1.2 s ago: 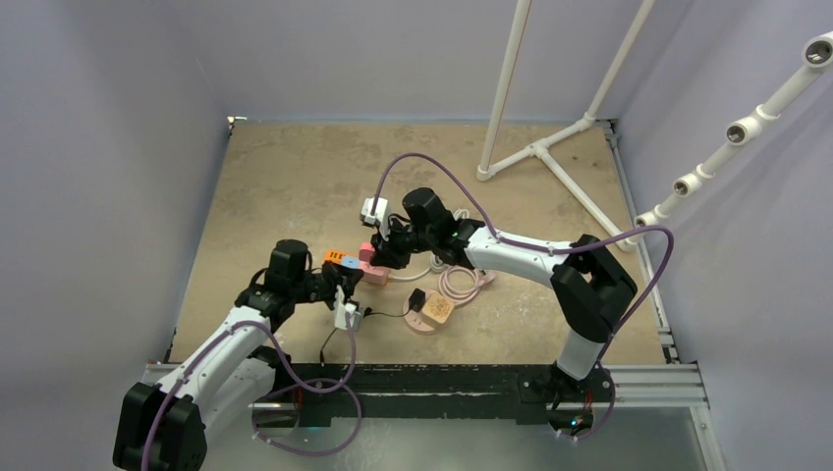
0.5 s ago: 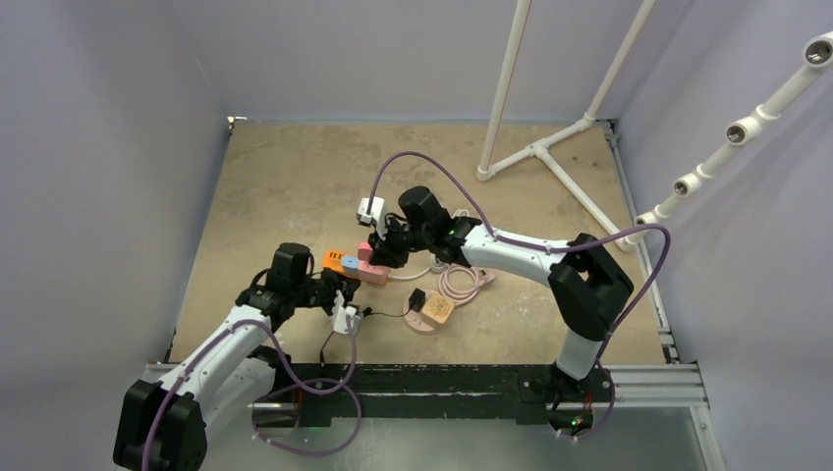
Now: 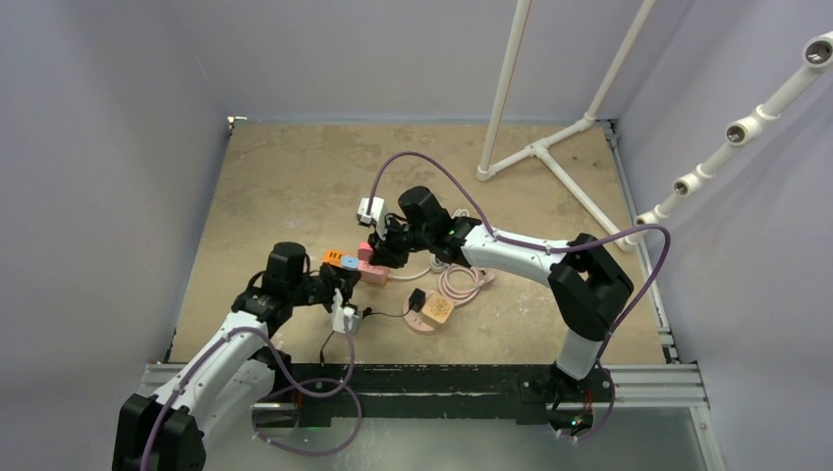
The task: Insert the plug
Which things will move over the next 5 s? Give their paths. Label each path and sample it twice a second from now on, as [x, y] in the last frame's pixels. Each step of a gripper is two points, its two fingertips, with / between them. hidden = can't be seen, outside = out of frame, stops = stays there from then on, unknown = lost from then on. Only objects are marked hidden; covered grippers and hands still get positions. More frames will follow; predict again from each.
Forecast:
robot's left gripper: [361, 276]/[361, 276] [363, 277]/[363, 277] [363, 273]/[363, 273] [363, 274]/[363, 274] [358, 284]/[358, 284] [357, 286]/[357, 286] [357, 285]/[357, 285] [357, 273]/[356, 276] [335, 211]/[349, 251] [251, 207]/[289, 212] [274, 233]/[308, 235]
robot's right gripper: [369, 264]/[370, 259] [369, 264]/[370, 259] [367, 267]/[369, 263] [367, 268]/[368, 263] [367, 280]/[374, 258] [370, 259]/[374, 250] [371, 257]/[373, 253] [368, 270]/[381, 238] [414, 182]/[444, 154] [528, 185]/[566, 190] [556, 183]/[592, 195]

